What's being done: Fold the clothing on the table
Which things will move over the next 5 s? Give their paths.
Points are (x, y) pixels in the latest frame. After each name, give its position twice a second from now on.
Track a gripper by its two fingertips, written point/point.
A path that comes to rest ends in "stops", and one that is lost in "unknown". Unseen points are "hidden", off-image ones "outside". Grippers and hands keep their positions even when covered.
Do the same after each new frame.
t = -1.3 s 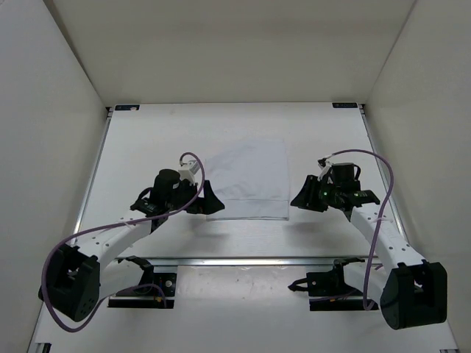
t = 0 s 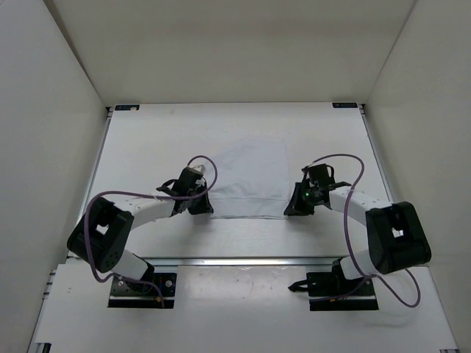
white cloth: (249, 181) (242, 170) (242, 159) (246, 134) (247, 163) (249, 199) (248, 189) (250, 176) (252, 171) (256, 176) (258, 182)
robot's left gripper: (212, 210)/(212, 210) (210, 135)/(210, 135) (198, 131)/(198, 131) (200, 79)/(200, 79) (207, 204)/(207, 204) (203, 222)/(203, 222) (203, 190)/(203, 190) (216, 145)/(221, 140) (199, 181)/(206, 175) (212, 183)/(212, 183) (221, 207)/(221, 207)
robot's right gripper: (285, 212)/(287, 213) (290, 140)/(292, 141) (292, 138)/(293, 138) (295, 84)/(296, 84) (289, 204)/(291, 205) (291, 235)/(293, 235) (292, 204)/(293, 205) (299, 149)/(307, 158) (287, 186)/(296, 196) (290, 189)/(293, 193) (308, 194)/(309, 195)

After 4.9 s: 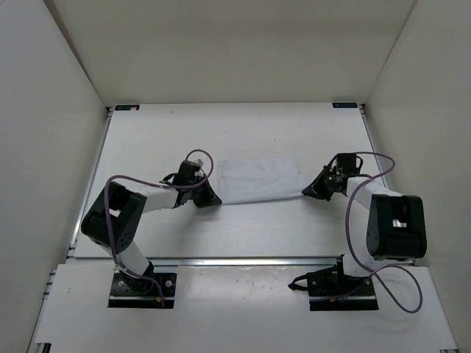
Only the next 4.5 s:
white cloth: (260, 181) (253, 185) (246, 189) (241, 190) (240, 190) (241, 190) (241, 190) (240, 190) (239, 190) (232, 190)
robot's left gripper: (220, 201)/(220, 201) (222, 209)/(222, 209) (221, 209)/(221, 209) (220, 209)/(220, 209) (213, 211)/(218, 209) (205, 205)/(211, 202) (214, 176)/(221, 173) (225, 181)/(234, 179) (222, 182)/(222, 182) (213, 178)/(230, 172)
robot's right gripper: (304, 191)/(306, 192) (283, 175)/(285, 175) (234, 196)/(236, 195) (221, 201)/(223, 200) (219, 206)/(224, 204) (226, 176)/(234, 175) (241, 186)/(244, 186) (243, 199)/(245, 199) (240, 199)/(242, 200) (244, 181)/(250, 181)

